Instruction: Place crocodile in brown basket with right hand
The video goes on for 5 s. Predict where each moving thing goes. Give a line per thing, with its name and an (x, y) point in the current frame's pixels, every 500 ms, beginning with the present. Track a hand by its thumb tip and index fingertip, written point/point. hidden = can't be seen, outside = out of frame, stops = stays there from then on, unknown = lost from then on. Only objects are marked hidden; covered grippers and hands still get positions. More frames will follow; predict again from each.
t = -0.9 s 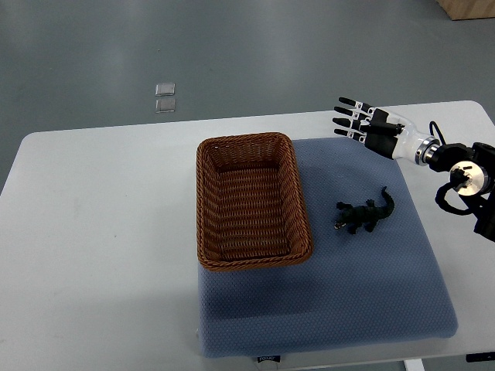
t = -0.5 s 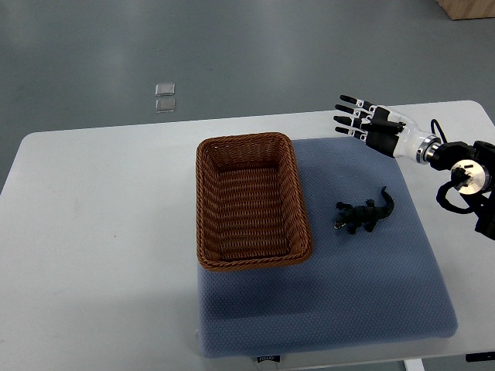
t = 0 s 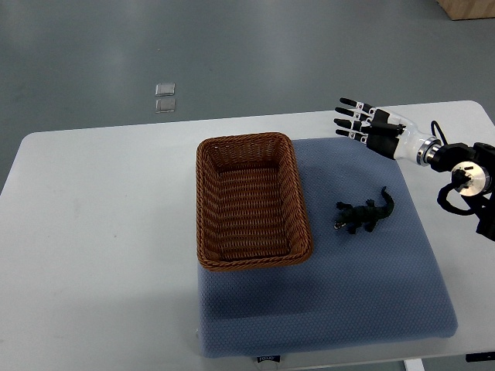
dark toy crocodile: (365, 213) (365, 213) (365, 213) (365, 213) (365, 213) (365, 213) (365, 213) (365, 213) (359, 210) (355, 206) (353, 206)
white and black robot hand: (336, 121)/(340, 100) (357, 125)/(360, 100) (363, 127)/(363, 93) (366, 150)/(353, 103) (390, 207)/(349, 164) (387, 216)/(347, 173) (384, 226)/(346, 182) (376, 229)/(337, 186) (373, 222)/(346, 195) (368, 216)/(348, 197) (367, 213)/(346, 196)

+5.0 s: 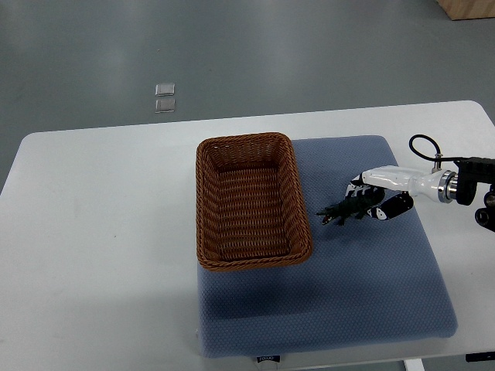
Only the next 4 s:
dark toy crocodile: (353, 206) (347, 206) (351, 201) (351, 184) (309, 168) (264, 171) (270, 199) stops
white and black robot hand: (367, 213)/(346, 196) (363, 212)/(344, 195) (364, 207)/(347, 192) (367, 185)/(350, 170) (324, 168)/(308, 152) (279, 166)/(260, 146) (280, 181)/(252, 132) (308, 151)/(291, 96) (340, 129)/(340, 91)

